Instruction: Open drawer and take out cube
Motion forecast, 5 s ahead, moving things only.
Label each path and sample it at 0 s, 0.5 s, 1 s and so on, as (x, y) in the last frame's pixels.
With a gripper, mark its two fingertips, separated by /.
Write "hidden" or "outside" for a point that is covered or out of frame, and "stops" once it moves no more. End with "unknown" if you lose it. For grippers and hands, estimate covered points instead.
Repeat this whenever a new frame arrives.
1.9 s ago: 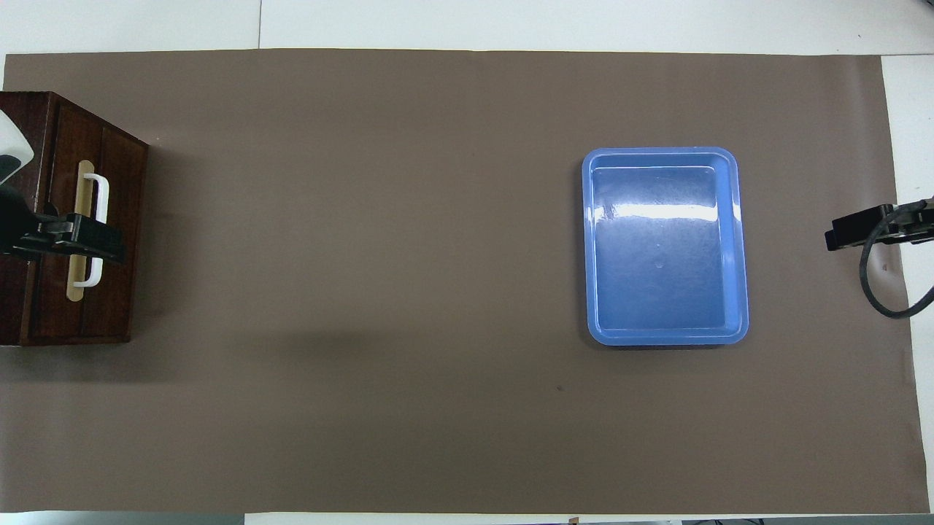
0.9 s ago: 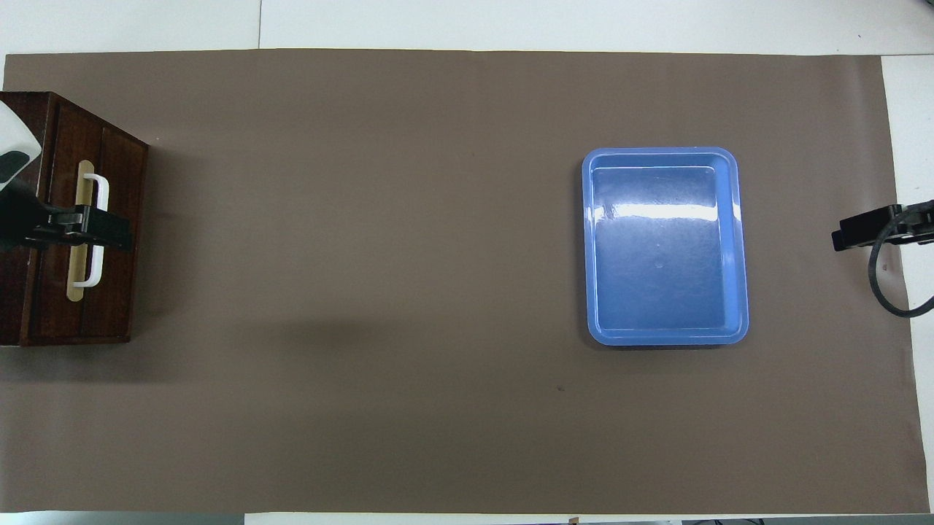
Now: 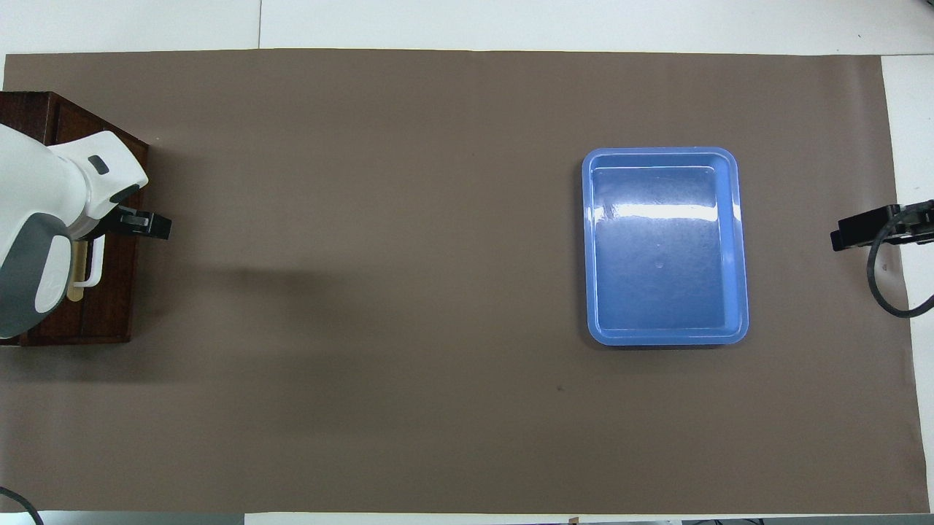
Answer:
wooden drawer with white handle: (17, 226) (17, 226) (17, 226) (80, 225) (111, 225) stops
yellow cube: hidden hidden hidden hidden (126, 236) (126, 236) (126, 236) (126, 240) (125, 244) (147, 217) (226, 214)
robot's left gripper: (151, 216)/(83, 201) (149, 219)/(83, 202) (179, 210)/(115, 200) (257, 206)/(196, 203) (246, 188)/(180, 193) (136, 165)/(76, 203) (104, 184)/(73, 240) (112, 214)/(88, 272) (122, 221)/(112, 258) (88, 179)/(82, 218) (226, 185)/(228, 225)
robot's right gripper: (918, 233)/(839, 239) (916, 232)/(838, 240) (916, 233)/(838, 240) (915, 233)/(837, 241) (917, 233)/(839, 241) (917, 232)/(839, 241) (894, 242)/(816, 241) (738, 293)/(676, 258) (590, 315)/(550, 264) (537, 323)/(506, 269) (535, 322)/(505, 268)

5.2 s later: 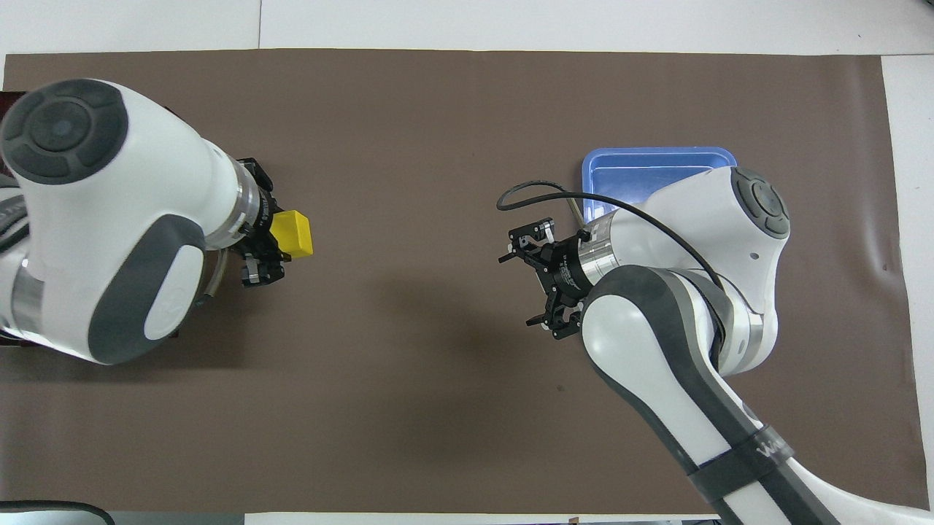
yellow cube: (289, 235) (361, 257) (423, 278) (436, 292) hidden hidden hidden hidden (432, 284) (493, 250) (600, 225)
robot's left gripper: (275, 213)/(280, 252) (377, 242)/(387, 278) (416, 259)/(427, 294) (427, 268)/(437, 303) (428, 272)/(437, 307) (427, 272)/(436, 307) (425, 271)/(435, 306) (423, 273)/(432, 308) (397, 250)/(415, 309) (270, 199)/(286, 259) (199, 182)/(207, 242)
robot's right gripper: (530, 317)/(505, 260) (495, 312)/(481, 253) (466, 314)/(455, 256) (457, 307)/(449, 249) (451, 311)/(441, 251) (452, 313)/(443, 253) (450, 313)/(441, 257) (439, 310)/(433, 275) (438, 308)/(432, 272) (486, 268)/(484, 233) (619, 234)/(618, 199)

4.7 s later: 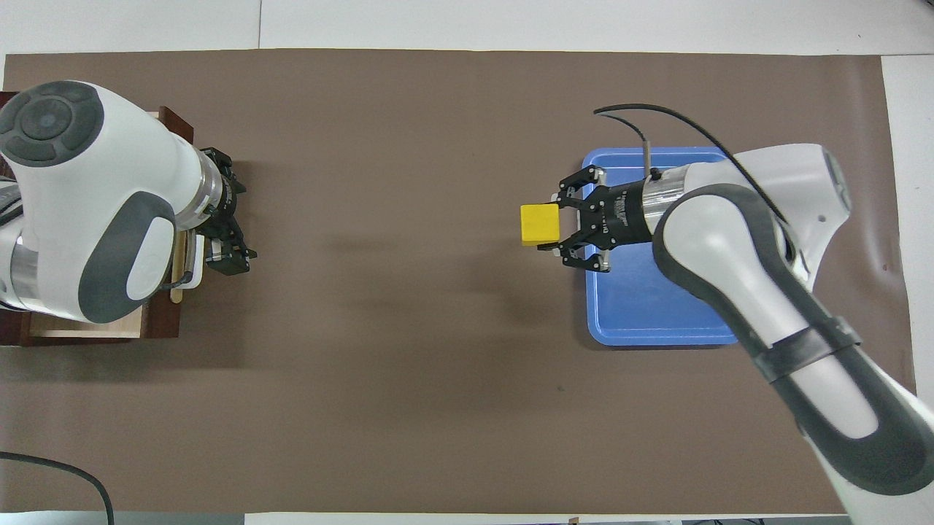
wooden drawer with white handle: (111, 225) (109, 225) (72, 223) (17, 226) stops
yellow cube: (540, 225) (635, 227) (642, 268) (640, 289) stops
robot's left gripper: (234, 188)/(246, 249) (172, 181)/(179, 241) (126, 178)/(127, 239) (56, 191)/(55, 252) (73, 191)/(61, 252) (84, 214)/(20, 264) (141, 241)/(63, 258) (152, 254)/(73, 262) (146, 260)/(68, 267) (129, 262)/(52, 265) (119, 260)/(40, 261)
robot's right gripper: (544, 244)/(543, 208) (631, 247)/(629, 214) (640, 284)/(636, 253) (639, 304)/(634, 274) (637, 309)/(632, 279) (636, 318)/(628, 271) (640, 303)/(630, 250) (709, 269)/(676, 213) (835, 233)/(765, 218) (893, 228)/(817, 239) (892, 255)/(817, 266)

